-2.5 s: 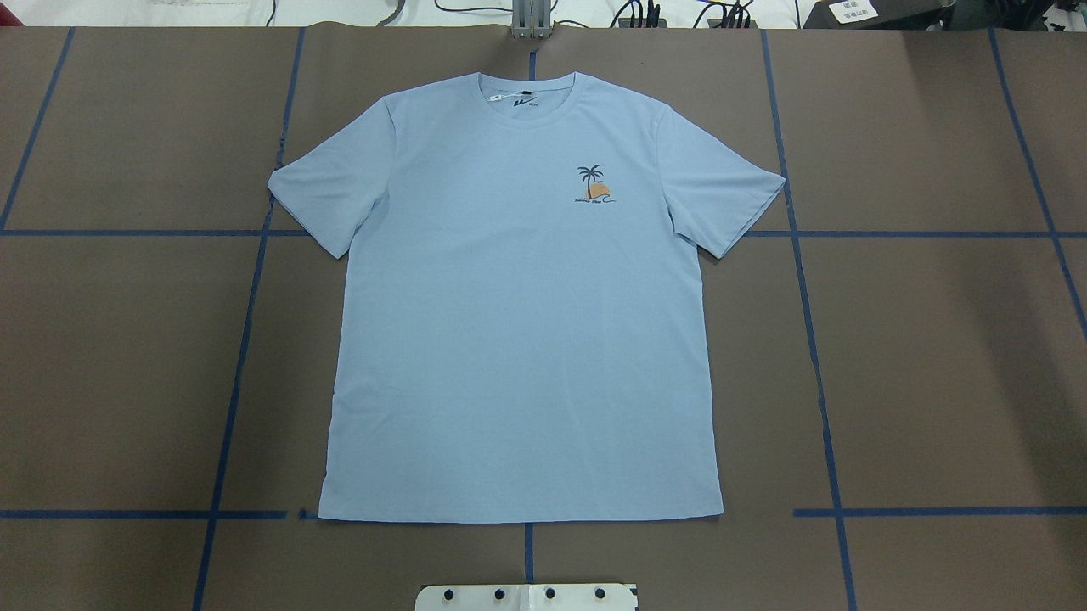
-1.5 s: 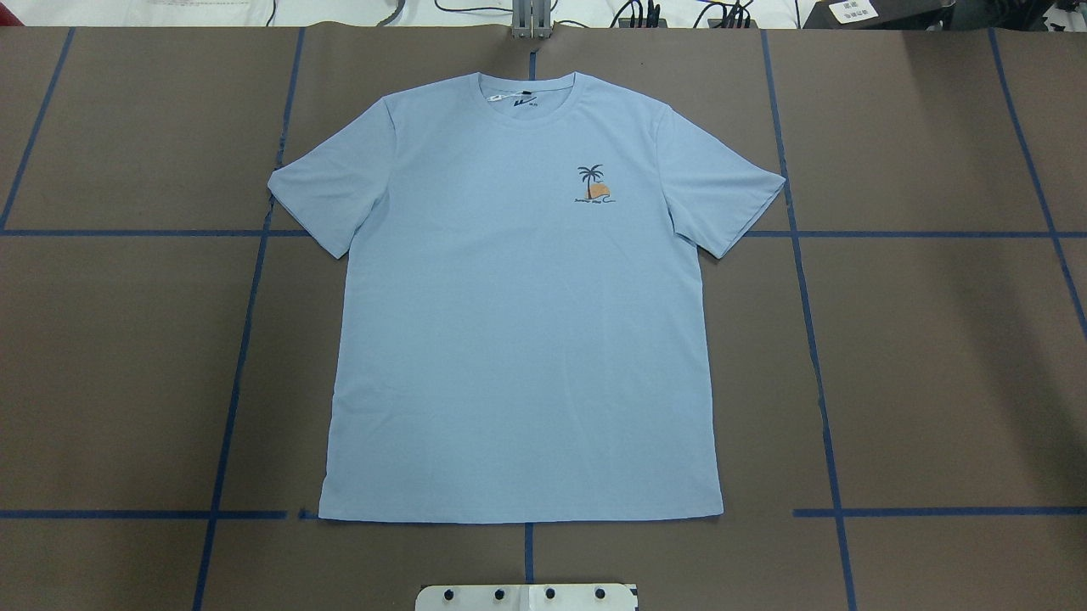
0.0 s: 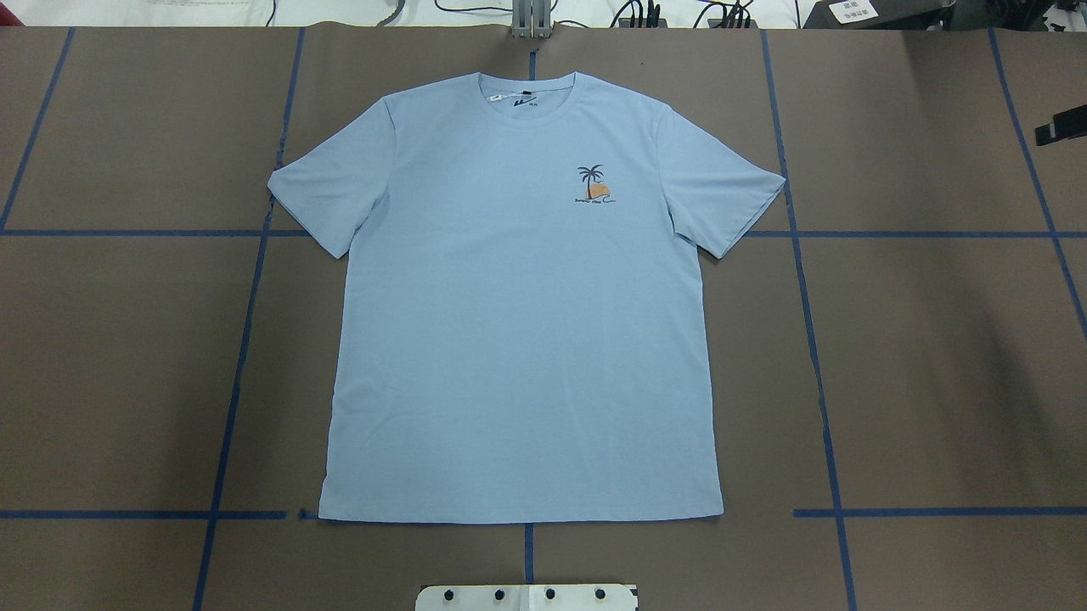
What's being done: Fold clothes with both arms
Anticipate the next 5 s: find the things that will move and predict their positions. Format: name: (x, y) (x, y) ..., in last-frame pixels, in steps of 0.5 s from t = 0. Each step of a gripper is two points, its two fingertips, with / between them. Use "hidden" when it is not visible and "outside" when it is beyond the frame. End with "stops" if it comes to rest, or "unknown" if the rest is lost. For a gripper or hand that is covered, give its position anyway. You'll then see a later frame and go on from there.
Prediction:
robot's right gripper: (1033, 137)/outside (851, 113)/(908, 121) (775, 145)/(819, 150) (760, 173)/(797, 176) (769, 178)/(779, 179) (766, 166)/(767, 166) (704, 152)/(705, 152) (645, 163)/(645, 163) (625, 159)/(626, 160) (624, 159)/(625, 159) (597, 142)/(622, 147)

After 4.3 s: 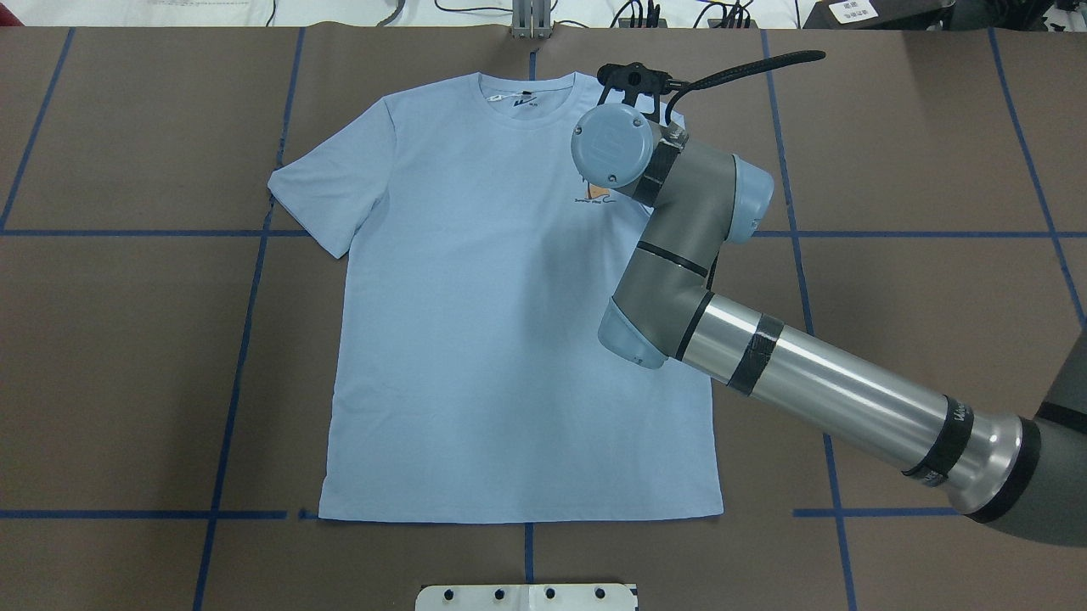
robot's left gripper: outside outside outside outside (92, 107)/(147, 115) (210, 148)/(249, 148) (246, 161)/(282, 162) (266, 178)/(296, 179) (269, 180)/(292, 181) (288, 175)/(289, 175) (354, 168)/(355, 168)
robot's right gripper: (625, 160)/(626, 160) (618, 156)/(623, 157) (595, 120)/(645, 127) (685, 47)/(754, 46) (884, 25)/(952, 15) (962, 42)/(1028, 31) (967, 47)/(1033, 36) stops

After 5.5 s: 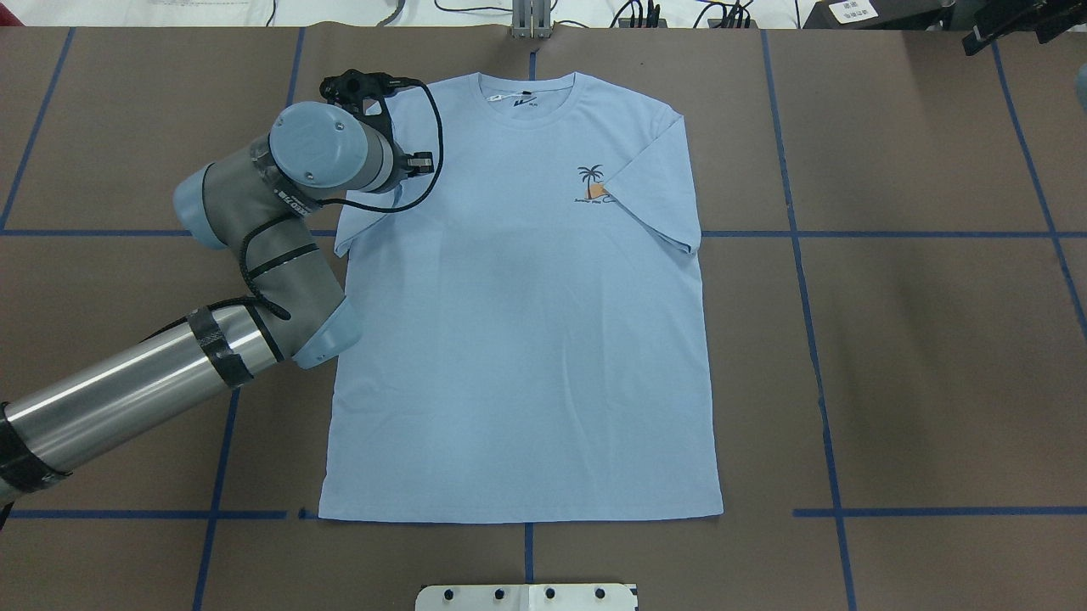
robot's left gripper: (403, 172)/(404, 172) (416, 171)/(417, 171) (416, 168)/(437, 167) (387, 192)/(448, 191) (371, 286)/(435, 285) (345, 385)/(410, 380) (338, 455)/(383, 447) (315, 493)/(360, 486) (319, 513)/(360, 507) stops
robot's right gripper: (967, 48)/(1034, 37) (967, 49)/(1034, 38) (967, 53)/(1034, 42) (944, 123)/(1011, 116) (874, 252)/(942, 260) (824, 382)/(886, 398) (759, 422)/(816, 440) (726, 425)/(786, 444) stops

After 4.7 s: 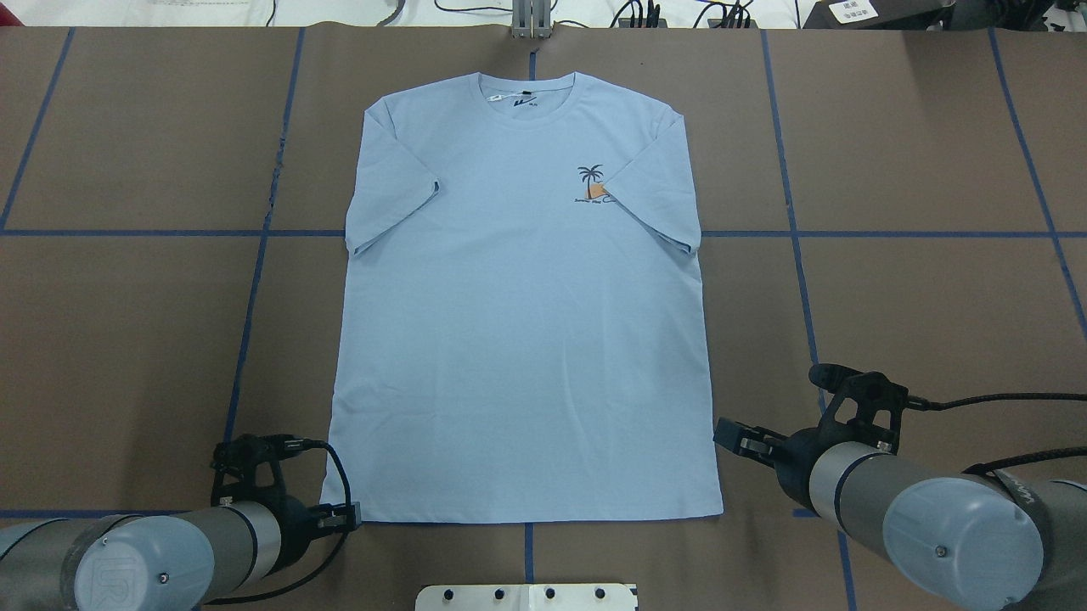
light blue T-shirt: (523, 304) (523, 304) (523, 304) (523, 304) (524, 304) (524, 304) (526, 305) (530, 309) (534, 313) (537, 310) (539, 280)
robot's left gripper: (320, 514)/(355, 510) (323, 514)/(353, 510) (341, 512)/(344, 512) (349, 497)/(350, 497) (350, 480)/(351, 480) (353, 475)/(354, 475) (352, 473)/(353, 473) (352, 474)/(353, 474) (354, 475)/(354, 475) (344, 504)/(345, 504) (347, 427)/(348, 427)
robot's right gripper: (724, 427)/(783, 446) (723, 428)/(783, 447) (724, 426)/(784, 446) (722, 437)/(770, 458) (714, 468)/(763, 490) (698, 485)/(744, 503) (690, 490)/(724, 504) (706, 495)/(715, 498) (727, 506)/(728, 507) (737, 498)/(739, 499) (735, 426)/(737, 426)

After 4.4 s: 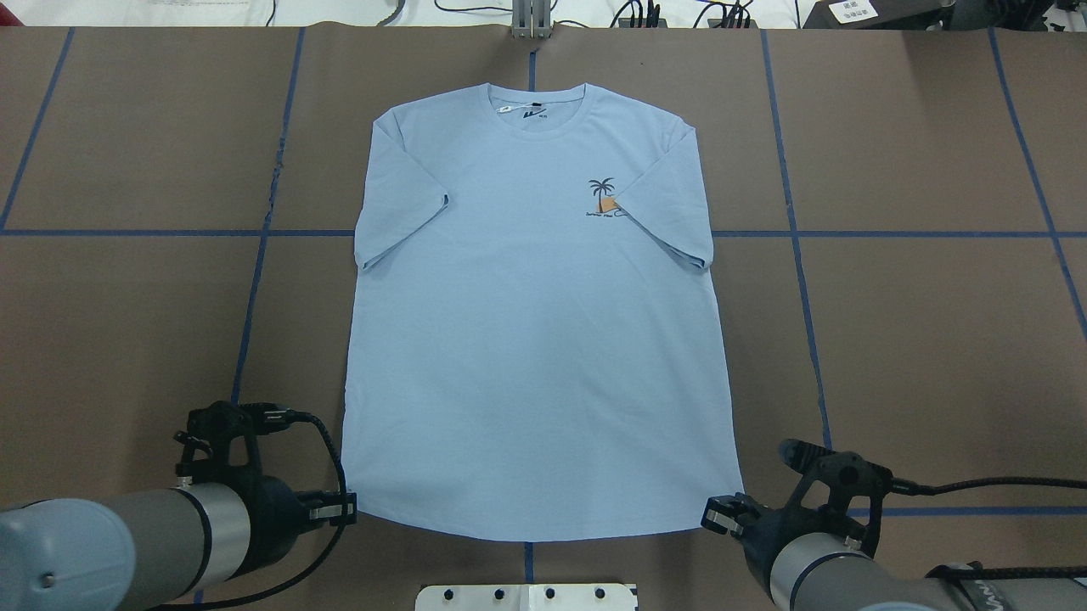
light blue T-shirt: (537, 316) (538, 286) (540, 256) (542, 227) (538, 220) (535, 214) stops
robot's left gripper: (349, 496)/(350, 496) (342, 459)/(343, 459) (345, 286)/(345, 286) (340, 181)/(340, 181) (364, 129)/(365, 129) (369, 108)/(369, 108) (368, 118)/(368, 118) (385, 143)/(386, 143) (378, 136)/(379, 137) (365, 124)/(369, 125) (314, 134)/(368, 146)
robot's right gripper: (737, 502)/(739, 503) (731, 446)/(733, 446) (748, 313)/(750, 314) (758, 190)/(760, 191) (720, 134)/(722, 134) (707, 122)/(708, 123) (703, 131)/(704, 131) (702, 139)/(703, 140) (702, 140)/(704, 141) (699, 140)/(705, 141) (673, 122)/(722, 126)

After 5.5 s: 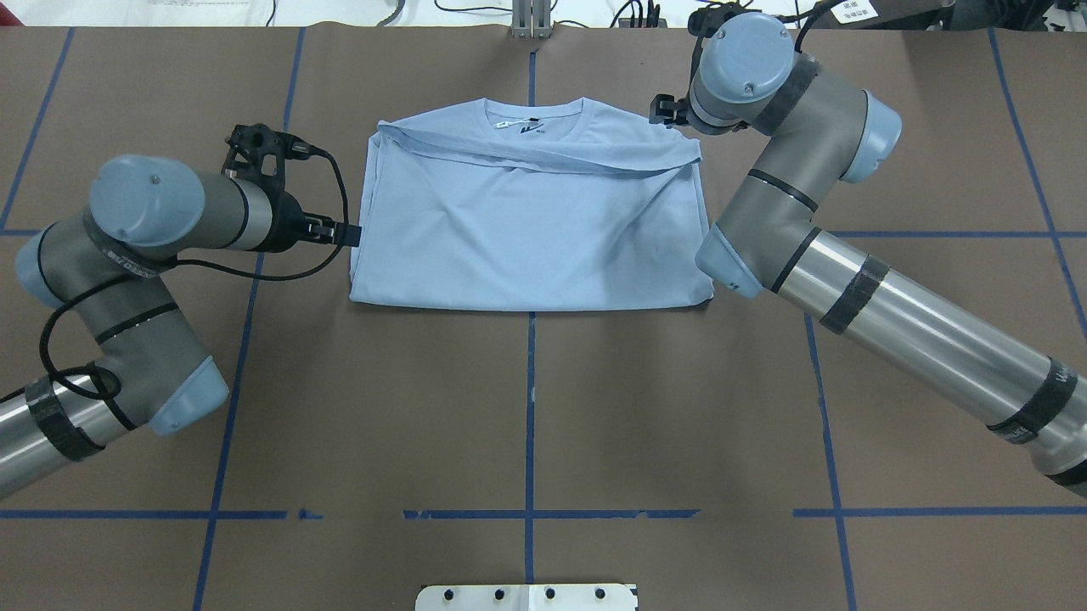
light blue T-shirt: (532, 209) (532, 209) (532, 209) (532, 209) (530, 207) (496, 207) (468, 195) (443, 180) (431, 173) stops
robot's left gripper: (304, 222)/(357, 234) (334, 264)/(359, 270) (345, 274)/(369, 279) (355, 285)/(370, 288) (357, 285)/(358, 285) (307, 242)/(308, 242) (261, 141)/(262, 141) (267, 82)/(269, 83) (255, 75)/(293, 92) (254, 77)/(309, 99) (255, 80)/(309, 102)
robot's right gripper: (670, 122)/(730, 125) (671, 123)/(732, 125) (671, 123)/(732, 126) (671, 122)/(732, 125) (670, 122)/(730, 125) (671, 122)/(731, 125) (671, 121)/(731, 124) (665, 118)/(726, 122) (627, 131)/(683, 147) (580, 168)/(623, 188) (562, 186)/(598, 201)

